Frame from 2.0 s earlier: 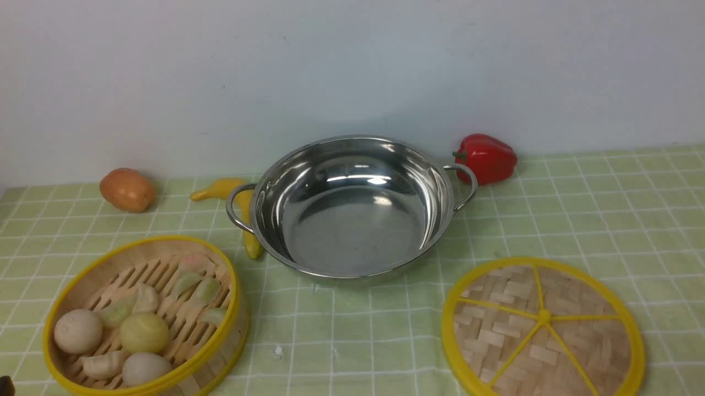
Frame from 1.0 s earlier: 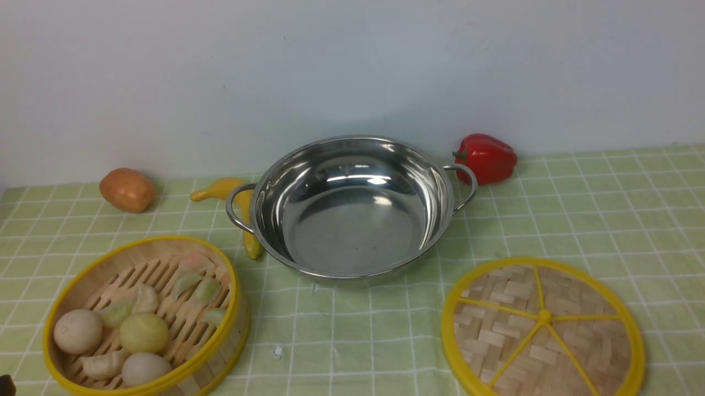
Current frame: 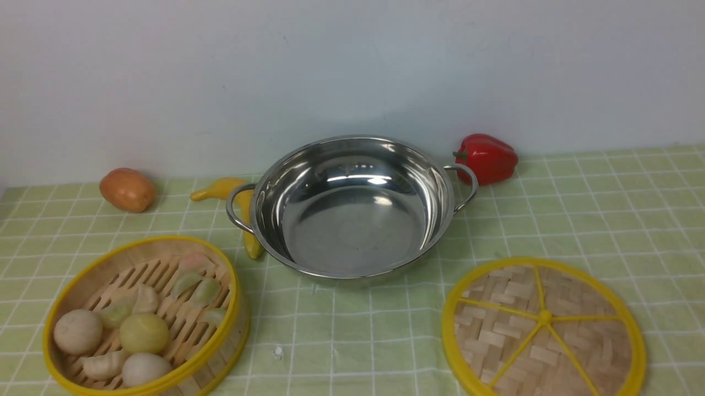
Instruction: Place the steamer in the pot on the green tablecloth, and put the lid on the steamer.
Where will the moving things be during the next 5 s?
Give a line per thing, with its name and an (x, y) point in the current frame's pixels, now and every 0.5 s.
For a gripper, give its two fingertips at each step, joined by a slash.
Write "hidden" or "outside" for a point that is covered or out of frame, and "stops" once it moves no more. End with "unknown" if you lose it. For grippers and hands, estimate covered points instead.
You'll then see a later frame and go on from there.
bamboo steamer with buns: (146, 319) (146, 319) (146, 319) (146, 319) (146, 319) (146, 319) (148, 318) (160, 311) (191, 287) (228, 258) (263, 228)
robot's left gripper: outside outside outside/(10, 203) (78, 235)/(91, 251) (75, 250)/(87, 264) (92, 261)/(104, 273) (111, 274)/(113, 277) (119, 273)/(122, 275) (101, 212)/(104, 214) (134, 168)/(136, 170) (231, 164)/(234, 167)

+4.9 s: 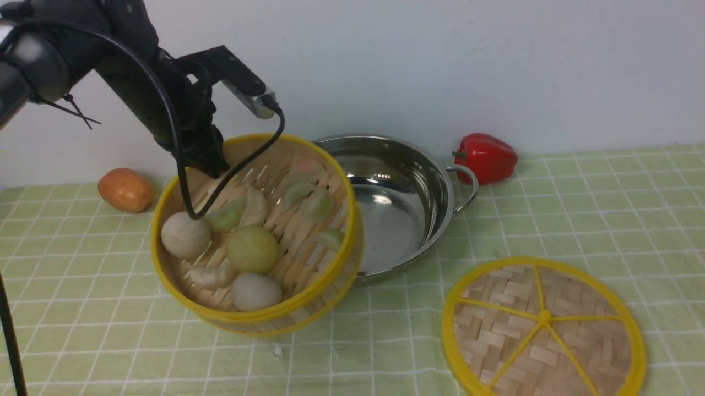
bamboo steamer with buns: (258, 235) (285, 196) (313, 157) (330, 155) (341, 180) (349, 201) stops
robot's left gripper: (217, 167)/(219, 170) (251, 92)/(255, 93) (238, 117)/(243, 117) (277, 159)/(281, 158) (274, 187)/(278, 187) (278, 198)/(284, 198) (272, 193)/(299, 191) (242, 118)/(273, 119) outside outside (38, 336)/(38, 336)
robot's right gripper: outside outside outside outside outside outside outside outside (604, 322)/(619, 322) (531, 215)/(549, 214) (545, 255)/(568, 249)

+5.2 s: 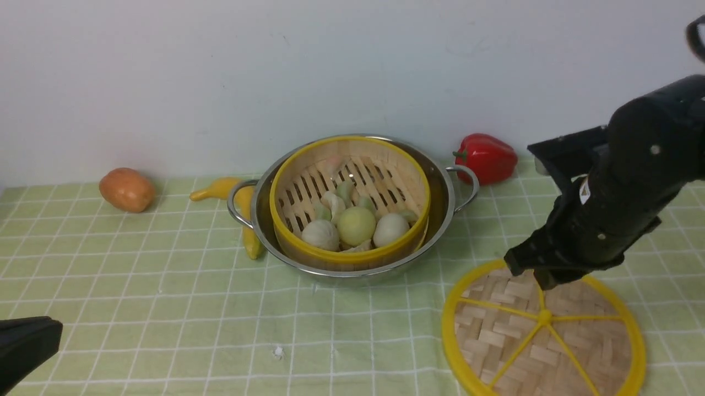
yellow-rimmed woven lid: (543, 331) (543, 331) (552, 341) (491, 201) (441, 176) (392, 181) (353, 186) (349, 189) stops
robot's left gripper: (46, 337)/(46, 337) (46, 336)/(46, 336) (45, 336)/(45, 336) (44, 335)/(46, 336) (42, 333)/(45, 335) (42, 331)/(45, 333) (42, 324)/(45, 326) stops
robot's right gripper: (541, 278)/(563, 272) (535, 310)/(557, 304) (546, 327)/(559, 323) (518, 175)/(533, 172) (369, 135)/(381, 133) (361, 150)/(372, 148) (355, 166)/(365, 164) (346, 168)/(357, 165) (345, 174)/(355, 171) (342, 175)/(352, 172) (322, 135)/(355, 128)

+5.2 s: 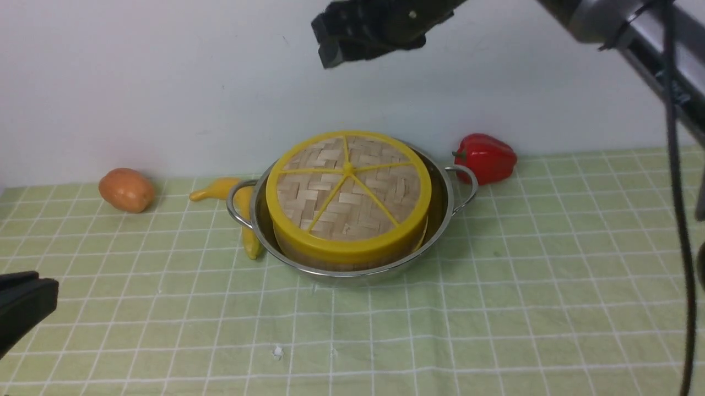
robot's left gripper: (33, 291)/(46, 297) (18, 244)/(40, 253) (16, 243)/(42, 254) (49, 250)/(76, 262) (112, 322)/(137, 332) (110, 319)/(137, 331) (111, 319)/(137, 330) (109, 318)/(136, 330) outside outside outside
robot's right gripper: (327, 58)/(364, 53) outside (604, 140)/(604, 140) (632, 262)/(633, 262) (632, 259)/(637, 256) outside outside outside stops

